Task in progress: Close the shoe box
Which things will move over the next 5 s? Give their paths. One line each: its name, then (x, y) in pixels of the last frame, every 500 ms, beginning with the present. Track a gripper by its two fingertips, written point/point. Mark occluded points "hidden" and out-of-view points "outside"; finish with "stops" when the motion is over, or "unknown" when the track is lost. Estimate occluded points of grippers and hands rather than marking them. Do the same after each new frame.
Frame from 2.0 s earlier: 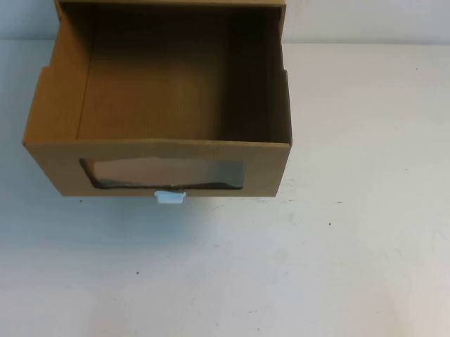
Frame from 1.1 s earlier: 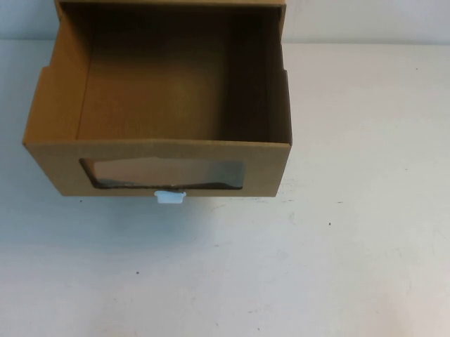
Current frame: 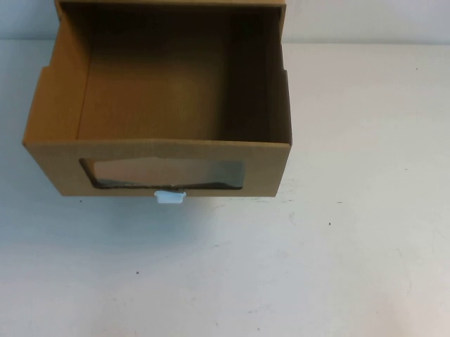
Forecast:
robot's right gripper: outside outside outside outside outside outside outside outside (432, 252)/(432, 252) (273, 213)/(273, 212) (171, 200)/(171, 200)

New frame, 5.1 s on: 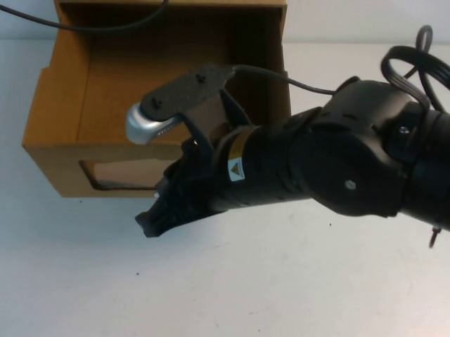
brown cardboard shoe box drawer: (161, 100) (161, 99) (161, 94) (163, 95) (163, 87) (165, 79) (167, 74) (167, 73) (169, 67) (172, 58) (173, 55)
robot's right gripper: (162, 192)/(162, 192) (154, 166)/(154, 165) (166, 157)/(166, 157) (163, 160)/(163, 160) (163, 144)/(163, 143) (177, 95)/(177, 95) (172, 97)/(172, 97) (157, 75)/(157, 75) (176, 55)/(176, 55) (188, 38)/(188, 38) (191, 36)/(191, 36)

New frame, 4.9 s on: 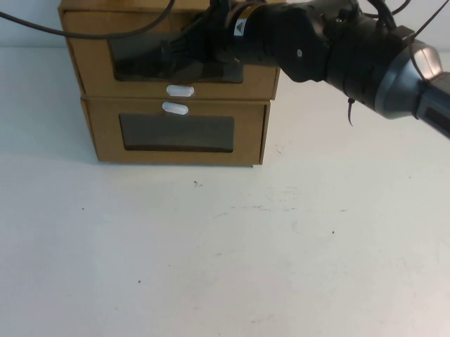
robot's right gripper: (191, 35)/(191, 35) (192, 52)/(192, 52) (216, 46)/(216, 46) (354, 8)/(354, 8) (429, 30)/(429, 30) outside outside outside outside outside outside

